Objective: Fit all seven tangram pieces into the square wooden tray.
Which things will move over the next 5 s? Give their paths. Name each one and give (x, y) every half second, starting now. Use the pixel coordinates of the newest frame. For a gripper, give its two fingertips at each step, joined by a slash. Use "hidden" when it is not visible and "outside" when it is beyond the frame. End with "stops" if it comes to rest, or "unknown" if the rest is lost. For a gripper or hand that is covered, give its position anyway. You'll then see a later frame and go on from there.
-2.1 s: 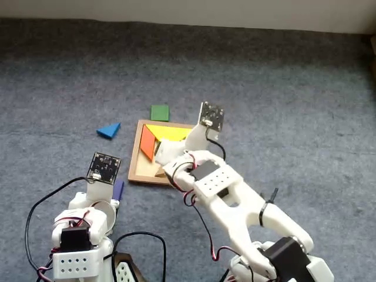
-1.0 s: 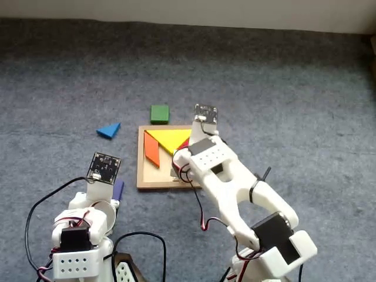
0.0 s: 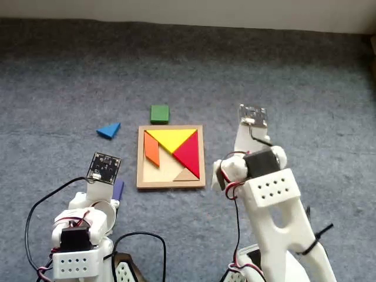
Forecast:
left gripper: (93, 189)/(99, 190) (92, 188)/(98, 189) (89, 181)/(96, 182) (84, 156)/(92, 160) (85, 135)/(102, 142) (114, 124)/(141, 130) (143, 113)/(180, 118) (146, 115)/(176, 118) (145, 106)/(167, 109) (140, 110)/(176, 118) (137, 117)/(171, 122)
right gripper: (234, 165)/(240, 164) (259, 183)/(266, 183) (263, 191)/(269, 192) (260, 196)/(267, 196) (260, 193)/(267, 194) stops

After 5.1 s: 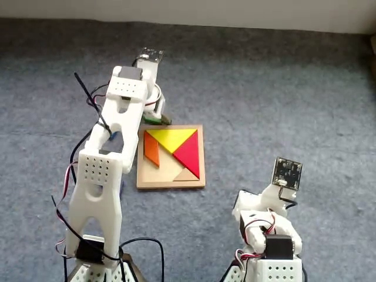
green square piece: (153, 115) (156, 115) (156, 115) (156, 115) (156, 115) (154, 115) (153, 115) (150, 115) (139, 116) (127, 117) (118, 120)
small blue triangle: (109, 130) hidden hidden (109, 130) (109, 130) (109, 130) hidden hidden hidden hidden (106, 139)
left gripper: (137, 119)/(170, 123) (143, 116)/(167, 120) (140, 113)/(167, 119) (140, 114)/(168, 120) (143, 116)/(163, 120) (140, 113)/(157, 117) (138, 116)/(163, 121) (133, 119)/(163, 124) (117, 121)/(140, 125) (102, 123)/(116, 127) (90, 126)/(100, 128)

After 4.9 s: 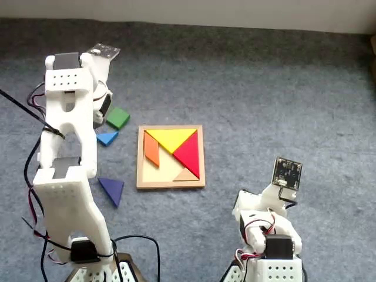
green square piece: (118, 118) (117, 128) (116, 137) (115, 145) (114, 146) (114, 143) (118, 136) (122, 133) (126, 131) stops
small blue triangle: (106, 138) (105, 143) (103, 147) (102, 151) (103, 151) (103, 152) hidden hidden hidden hidden (106, 150)
left gripper: (89, 125)/(98, 127) (90, 128)/(108, 132) (91, 132)/(118, 136) (91, 135)/(128, 141) (87, 139)/(132, 147) (90, 142)/(131, 151) (102, 139)/(137, 144) (107, 136)/(134, 140) (111, 132)/(131, 135) (116, 127)/(131, 130) (119, 123)/(137, 126)

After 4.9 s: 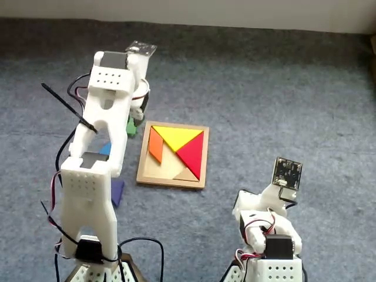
green square piece: (127, 128) (127, 128) (127, 127) (129, 136) (149, 151) (164, 168) (168, 170) (169, 169) (171, 168) stops
small blue triangle: (106, 150) hidden hidden hidden (107, 158) hidden hidden (107, 158) stops
left gripper: (119, 122)/(137, 126) (116, 124)/(139, 128) (113, 126)/(142, 130) (119, 135)/(141, 141) (139, 149)/(160, 159) (155, 165)/(174, 178) (157, 165)/(181, 179) (155, 162)/(168, 172) (159, 164)/(170, 172) (165, 166)/(178, 174) (128, 159)/(153, 167)

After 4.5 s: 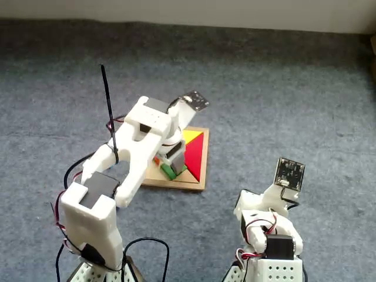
small blue triangle: (107, 158) (107, 158) (107, 158) (105, 154) (103, 152) (103, 152) (102, 153) (94, 150) (97, 141) (140, 142) (167, 152)
left gripper: (165, 166)/(178, 174) (128, 159)/(153, 167) (90, 152)/(128, 160) (89, 151)/(124, 158) (89, 150)/(120, 157) (90, 150)/(116, 156) (91, 150)/(111, 155) (88, 149)/(101, 153) (93, 143)/(103, 147) (136, 143)/(144, 148) (162, 154)/(169, 159)

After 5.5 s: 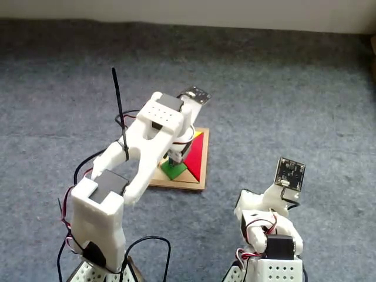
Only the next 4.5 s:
small blue triangle: (171, 159) (168, 152) (167, 146) (169, 156) (170, 160) (170, 160) (169, 161) (166, 158) (164, 156) (164, 155)
left gripper: (166, 161)/(173, 165) (158, 156)/(165, 161) (157, 147)/(164, 151) (153, 145)/(174, 153) (142, 140)/(172, 150) (156, 152)/(189, 164) (161, 160)/(186, 172) (156, 155)/(182, 167) (153, 151)/(179, 163) (157, 152)/(179, 162)

